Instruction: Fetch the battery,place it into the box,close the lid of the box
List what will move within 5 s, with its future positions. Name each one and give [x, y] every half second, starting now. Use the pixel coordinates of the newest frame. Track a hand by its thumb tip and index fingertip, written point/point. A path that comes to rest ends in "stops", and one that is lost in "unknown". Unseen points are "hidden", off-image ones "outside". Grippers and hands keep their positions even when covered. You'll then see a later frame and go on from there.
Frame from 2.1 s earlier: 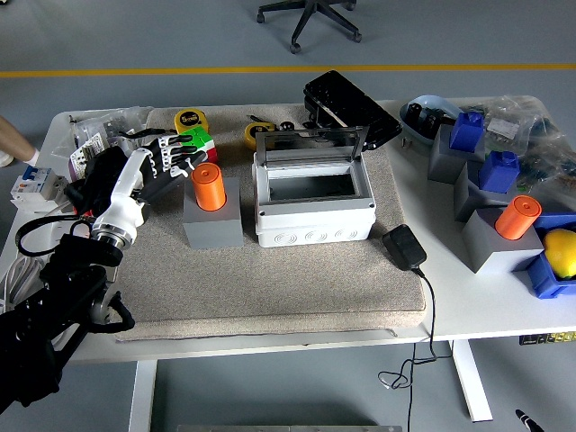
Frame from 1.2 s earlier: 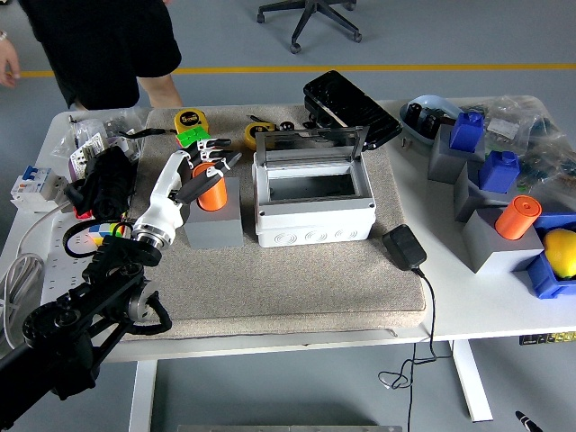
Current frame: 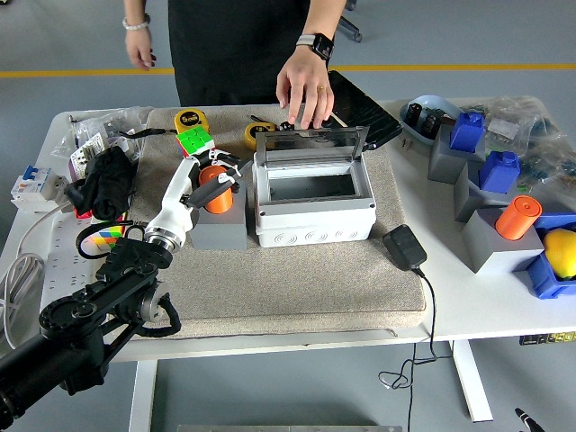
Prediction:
orange cylindrical battery: [216, 189] [219, 189] [220, 190] [222, 189] [239, 174] [291, 176] [323, 176] [318, 172] [306, 173] [301, 187] [310, 193]
left robot hand: [251, 163]/[243, 163] [260, 167]/[241, 167] [262, 176]/[246, 160] [263, 175]/[245, 165] [282, 161]/[261, 154] [339, 182]/[323, 160] [366, 195]/[359, 160] [356, 192]/[356, 157] [340, 195]/[347, 163] [362, 199]/[355, 155] [420, 162]/[402, 123]
human hand (bead bracelet) on the left: [151, 65]/[147, 71] [183, 63]/[178, 69] [173, 78]/[170, 86] [171, 85]/[167, 93] [172, 88]/[168, 96] [172, 89]/[169, 97] stops
human hand (wristwatch) on the right: [283, 106]/[292, 123] [283, 131]/[299, 152] stops

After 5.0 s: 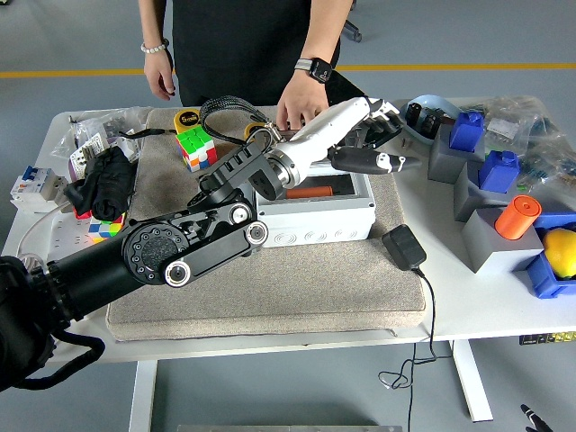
transparent hinged box lid: [311, 146] [311, 146] [312, 155] [312, 178] stops
left robot hand: [420, 162]/[402, 123] [385, 157]/[366, 123] [395, 168]/[375, 136] [405, 207]/[386, 176] [411, 210]/[392, 181] [338, 145]/[326, 129] [259, 116]/[250, 109] [204, 109]/[197, 103] [185, 110]/[177, 105] [186, 113]/[177, 108] [188, 114]/[180, 109]
human hand (bead bracelet) on the left: [173, 92]/[169, 101] [173, 93]/[169, 102] [174, 94]/[170, 103] [174, 95]/[170, 104] [179, 78]/[176, 88] [124, 41]/[121, 47] outside outside outside outside outside
human hand (wristwatch) on the right: [282, 131]/[296, 150] [281, 130]/[295, 150] [284, 133]/[296, 150] [284, 138]/[297, 151] [284, 135]/[297, 153] [213, 96]/[226, 106] outside outside outside outside outside

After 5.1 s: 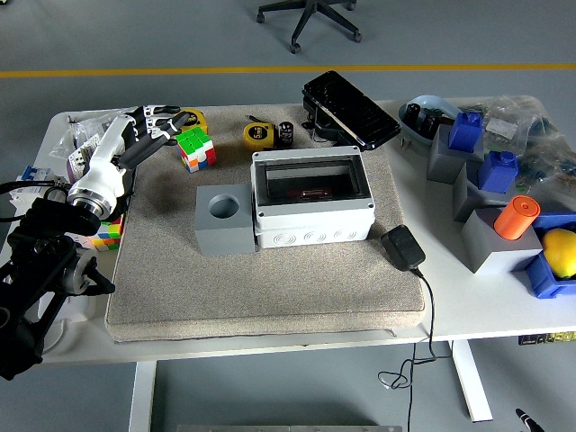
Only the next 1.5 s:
left robot hand: [189, 114]/[180, 109] [188, 111]/[180, 105] [191, 115]/[181, 110] [176, 126]/[167, 121]

